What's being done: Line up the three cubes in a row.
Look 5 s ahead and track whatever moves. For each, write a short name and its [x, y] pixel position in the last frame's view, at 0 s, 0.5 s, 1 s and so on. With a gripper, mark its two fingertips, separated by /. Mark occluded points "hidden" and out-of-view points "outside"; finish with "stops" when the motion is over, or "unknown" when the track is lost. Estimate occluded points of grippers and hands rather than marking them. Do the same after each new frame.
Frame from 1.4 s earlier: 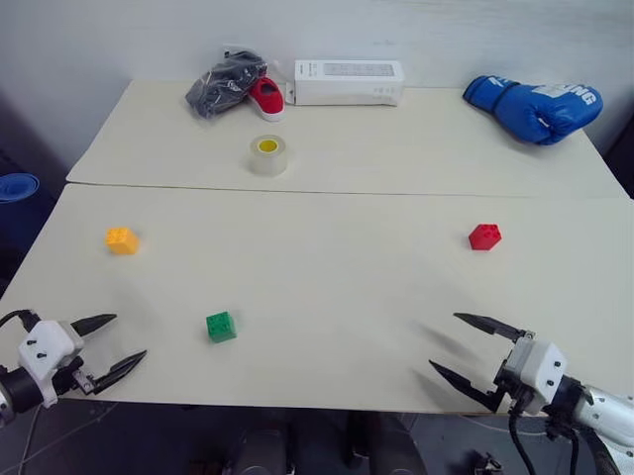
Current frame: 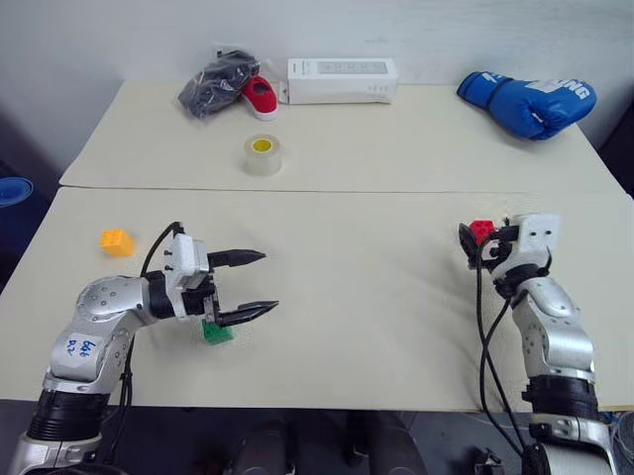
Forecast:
red toy block: [481, 234] [423, 253] [380, 282] [373, 288] stops
green toy block: [218, 329] [218, 329] [218, 329] [218, 329] [219, 329] [221, 329] [263, 308] [305, 288] stops
left gripper: [266, 255]/[279, 302] [264, 263]/[277, 309] [251, 267]/[264, 312] [165, 290]/[186, 325] [136, 323]/[157, 351] [204, 323]/[213, 345] [262, 302]/[264, 322] [308, 280]/[304, 299] [245, 275]/[249, 310] [181, 259]/[200, 282] [117, 239]/[153, 243]
right gripper: [505, 218]/[461, 224] [425, 240]/[406, 259] [375, 269]/[371, 293] [392, 261]/[391, 303] [414, 267]/[410, 322] [412, 275]/[409, 332] [424, 281]/[417, 337] [440, 287]/[427, 341] [428, 276]/[416, 331] [412, 266]/[399, 322] [394, 256]/[380, 313]

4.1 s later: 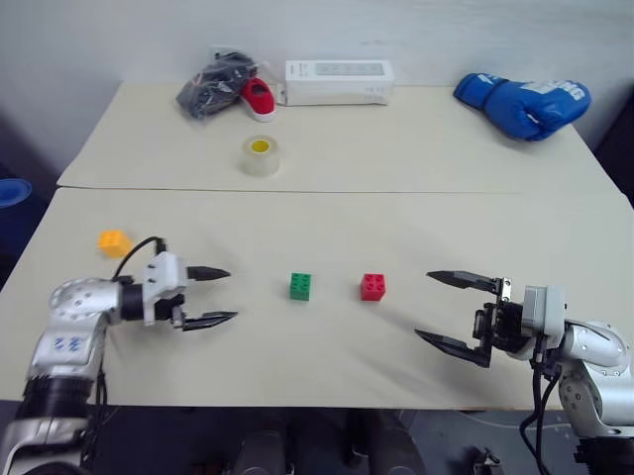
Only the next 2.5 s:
yellow toy block: [118, 242] [118, 242] [118, 242] [133, 247] [205, 269] [243, 280]
left gripper: [232, 274]/[238, 313] [168, 255]/[191, 274] [104, 235]/[144, 235] [122, 239]/[150, 241] [210, 255]/[216, 279] [252, 268]/[252, 291]
right gripper: [426, 274]/[414, 330] [408, 264]/[395, 321] [391, 254]/[376, 312] [393, 253]/[375, 309] [413, 262]/[394, 317] [423, 267]/[403, 321]

